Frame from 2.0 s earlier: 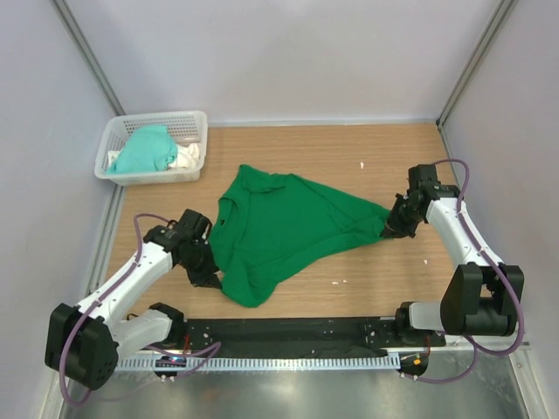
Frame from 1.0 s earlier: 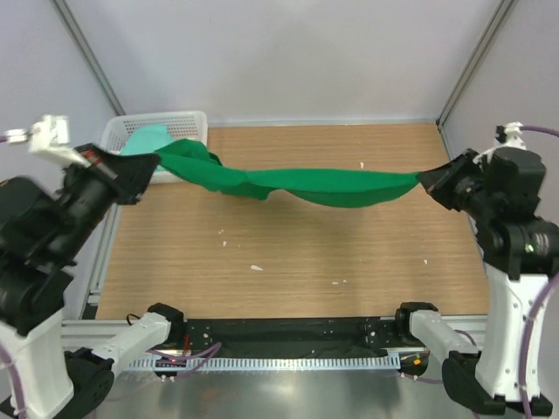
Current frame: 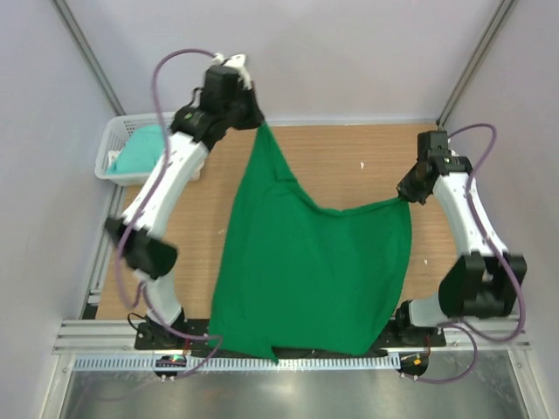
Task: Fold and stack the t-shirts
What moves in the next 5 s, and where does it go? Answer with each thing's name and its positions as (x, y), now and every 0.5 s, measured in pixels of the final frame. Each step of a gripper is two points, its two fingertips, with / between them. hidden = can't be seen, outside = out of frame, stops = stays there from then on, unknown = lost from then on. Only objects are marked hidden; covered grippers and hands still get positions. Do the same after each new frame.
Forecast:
green t-shirt: (307, 266) (316, 201) (305, 159) (281, 159) (274, 185) (279, 188) (280, 238) (319, 241) (332, 216) stops
robot's left gripper: (262, 116)/(262, 116) (259, 118)/(259, 118) (238, 62)/(238, 62) (24, 50)/(24, 50) (113, 21)/(113, 21) outside (65, 44)/(65, 44) (258, 138)/(258, 138) (261, 131)/(261, 131) (264, 131)/(264, 131) (274, 160)/(274, 160)
robot's right gripper: (403, 197)/(403, 197) (414, 171)/(414, 171) (433, 134)/(433, 134) (527, 120)/(527, 120) (521, 95)/(521, 95) outside (533, 141)/(533, 141) (417, 169)/(417, 169) (408, 149)/(408, 149) (415, 143)/(415, 143) (415, 146)/(415, 146)

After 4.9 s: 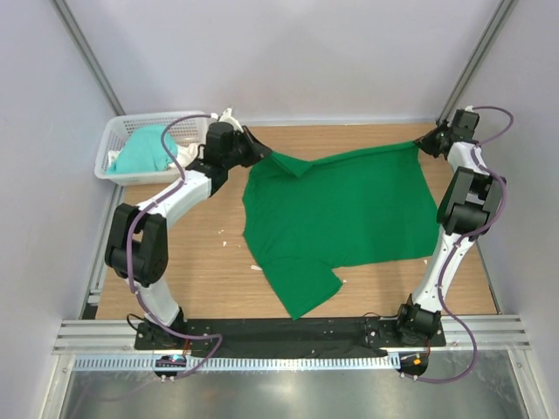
green t-shirt: (332, 216) (333, 227) (334, 230) (334, 231) (334, 231) (334, 231) (333, 231) stops
robot's left gripper: (271, 150)/(271, 150) (270, 175)/(270, 175) (265, 197)/(265, 197) (262, 211)/(262, 211) (236, 200)/(252, 192) (246, 194)/(263, 191) (251, 196)/(256, 195) (243, 188)/(249, 186) (240, 194)/(250, 192) (253, 229)/(262, 225) (255, 233)/(264, 229)
robot's right gripper: (415, 143)/(415, 143) (417, 159)/(417, 159) (424, 171)/(424, 171) (427, 184)/(427, 184) (429, 156)/(442, 169) (412, 163)/(425, 173) (411, 166)/(420, 173) (415, 168)/(417, 169) (419, 171)/(431, 182) (417, 181)/(424, 188) (415, 185)/(422, 191)

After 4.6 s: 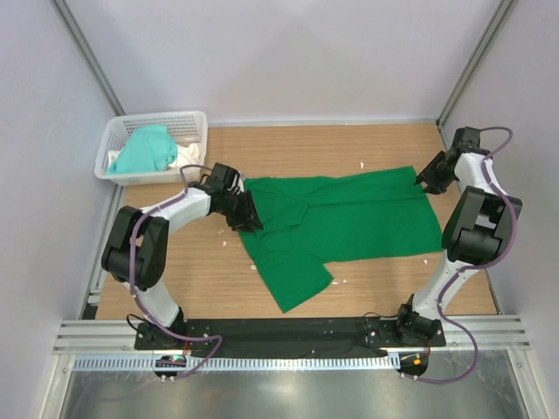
green t-shirt: (330, 228) (330, 228) (330, 228) (330, 228) (330, 228) (331, 227) (331, 227) (331, 221) (330, 215) (330, 212) (329, 208)
robot's left gripper: (255, 230)/(262, 227) (256, 235)/(264, 231) (259, 232)/(266, 229) (264, 229)/(265, 229) (269, 213)/(269, 213) (267, 207)/(267, 207) (260, 184)/(260, 184) (253, 149)/(254, 149) (256, 152)/(256, 152) (259, 148)/(259, 148) (256, 128)/(256, 127)
robot's right gripper: (416, 184)/(423, 191) (416, 185)/(422, 191) (415, 185)/(422, 191) (416, 188)/(422, 194) (418, 193)/(423, 198) (417, 192)/(420, 196) (423, 180)/(423, 180) (414, 153)/(414, 153) (412, 136)/(412, 136) (411, 134)/(411, 134) (409, 141)/(409, 141)

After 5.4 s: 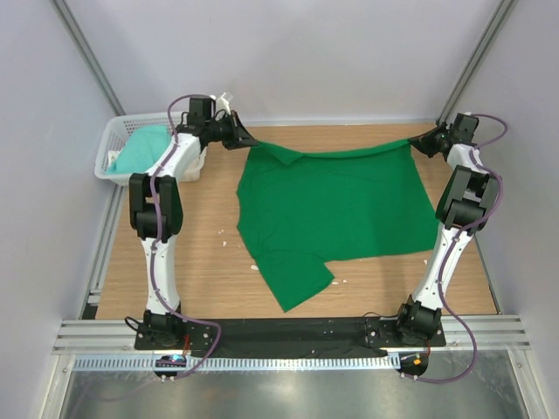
green t-shirt: (329, 211) (330, 213) (331, 215) (332, 218) (333, 222) stops
robot's left gripper: (258, 143)/(258, 143) (255, 151)/(255, 151) (256, 159)/(256, 159) (256, 172)/(256, 172) (253, 186)/(253, 186) (254, 203)/(254, 203) (254, 205)/(254, 205) (255, 210)/(255, 210) (254, 216)/(257, 213) (245, 182)/(258, 175) (243, 189)/(253, 184)
robot's right gripper: (409, 142)/(409, 142) (409, 144)/(409, 144) (413, 145)/(413, 145) (421, 142)/(421, 142) (421, 150)/(421, 150) (420, 167)/(420, 167) (421, 179)/(421, 179) (422, 183)/(422, 183) (421, 188)/(422, 189) (423, 154)/(435, 166) (409, 160)/(418, 170)

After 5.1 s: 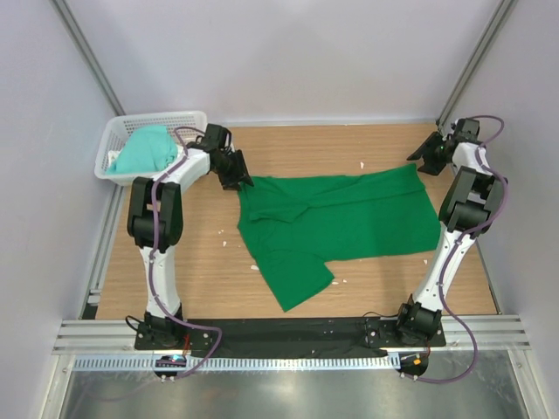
green t-shirt: (332, 226) (332, 226) (332, 226) (332, 226) (332, 226) (332, 226) (332, 223) (333, 218) (334, 216) stops
robot's left gripper: (242, 189)/(252, 184) (244, 182)/(251, 178) (248, 180)/(252, 177) (247, 179)/(250, 177) (248, 178)/(250, 177) (249, 175)/(249, 175) (244, 174)/(244, 174) (244, 173)/(244, 173) (240, 176)/(250, 168) (240, 179)/(254, 172) (252, 202)/(263, 195)
robot's right gripper: (409, 160)/(418, 169) (409, 156)/(418, 166) (408, 156)/(417, 165) (408, 159)/(415, 166) (407, 164)/(413, 169) (410, 165)/(411, 165) (415, 166)/(415, 166) (420, 159)/(420, 159) (419, 149)/(425, 158) (428, 152)/(438, 163) (410, 169)/(420, 180)

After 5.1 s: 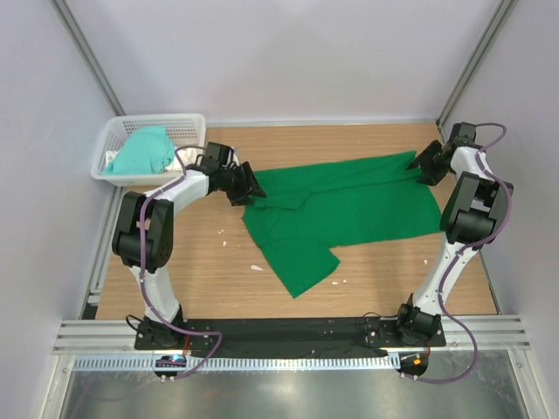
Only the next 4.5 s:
green t-shirt: (335, 212) (335, 212) (335, 212) (335, 212) (335, 212) (333, 209) (331, 201) (332, 199) (333, 204) (334, 207)
robot's left gripper: (254, 202)/(265, 196) (256, 207)/(267, 200) (263, 203)/(263, 203) (265, 198)/(265, 198) (266, 192)/(266, 192) (268, 174)/(268, 174) (262, 129)/(262, 129) (261, 137)/(261, 137) (260, 157)/(260, 157) (258, 167)/(258, 167)
robot's right gripper: (408, 170)/(418, 181) (408, 169)/(418, 180) (411, 168)/(417, 175) (412, 172)/(417, 178) (414, 172)/(417, 176) (414, 171)/(414, 171) (415, 142)/(415, 142) (411, 132)/(411, 132) (416, 138)/(416, 138) (412, 157)/(412, 157)

